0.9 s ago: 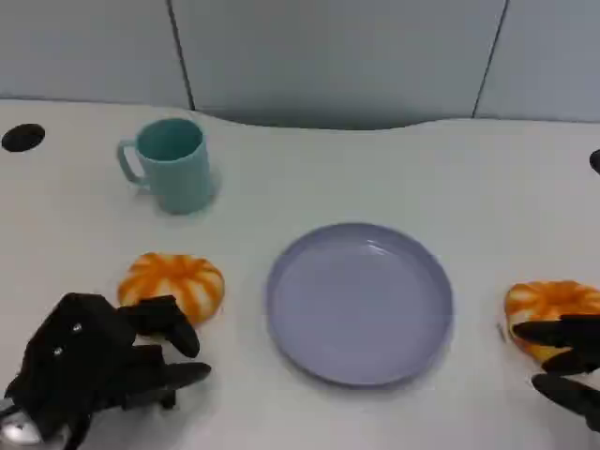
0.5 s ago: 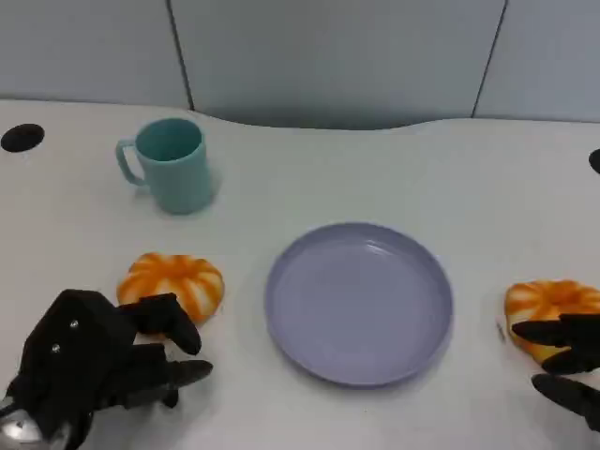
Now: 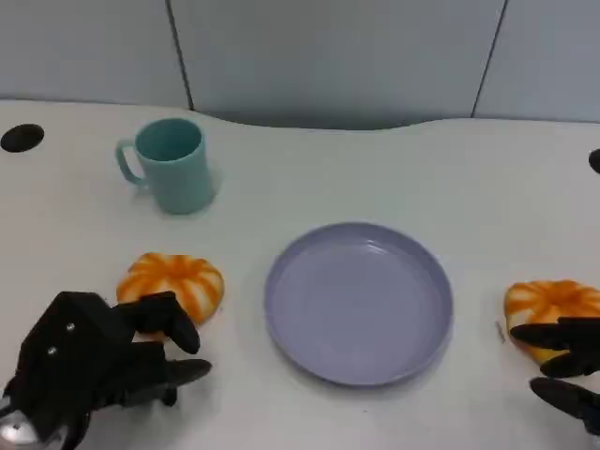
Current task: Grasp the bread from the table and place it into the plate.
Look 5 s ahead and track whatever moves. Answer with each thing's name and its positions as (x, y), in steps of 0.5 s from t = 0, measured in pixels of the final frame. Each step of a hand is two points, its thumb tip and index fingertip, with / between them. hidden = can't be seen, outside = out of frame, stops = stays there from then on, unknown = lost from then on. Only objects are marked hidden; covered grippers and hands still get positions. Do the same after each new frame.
orange-striped round bread: (171, 295) (171, 295) (171, 295) (171, 295) (171, 295) (171, 295) (167, 295) (163, 293) (167, 270) (175, 234) (183, 198)
left black robot hand: (210, 366)/(193, 352) (188, 348)/(205, 297) (158, 341)/(205, 237) (171, 335)/(215, 239) (175, 331)/(209, 239) (178, 329)/(203, 241) (171, 337)/(200, 251) (162, 335)/(194, 254) (168, 310)/(190, 234) (183, 271)/(191, 201) (198, 233)/(191, 169)
right black robot hand: (531, 383)/(510, 332) (514, 383)/(496, 335) (509, 378)/(492, 329) (505, 379)/(489, 330) (511, 379)/(492, 328) (517, 379)/(496, 326) (525, 378)/(504, 324) (528, 378)/(508, 323) (525, 376)/(505, 320) (520, 373)/(501, 319) (515, 371)/(497, 317)

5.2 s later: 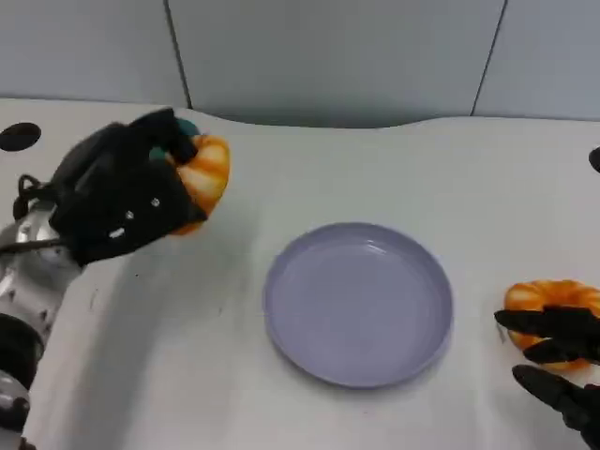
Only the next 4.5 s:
orange-striped round bread: (186, 184) (291, 214) (351, 247) (344, 262) (334, 282) (332, 287) stops
left black robot hand: (203, 217)/(191, 156) (292, 254)/(294, 188) (336, 281)/(358, 226) (327, 297)/(357, 246) (316, 311)/(383, 245) (290, 293)/(364, 195) (245, 299)/(281, 208) (207, 330)/(202, 284) (200, 356)/(182, 342) (202, 361)/(186, 348)
right black robot hand: (513, 370)/(495, 316) (512, 370)/(494, 316) (514, 372)/(496, 318) (516, 375)/(497, 321) (517, 377)/(499, 323) (516, 377)/(498, 322) (517, 378)/(498, 323) (520, 379)/(501, 323) (527, 380)/(507, 325) (532, 382)/(511, 326)

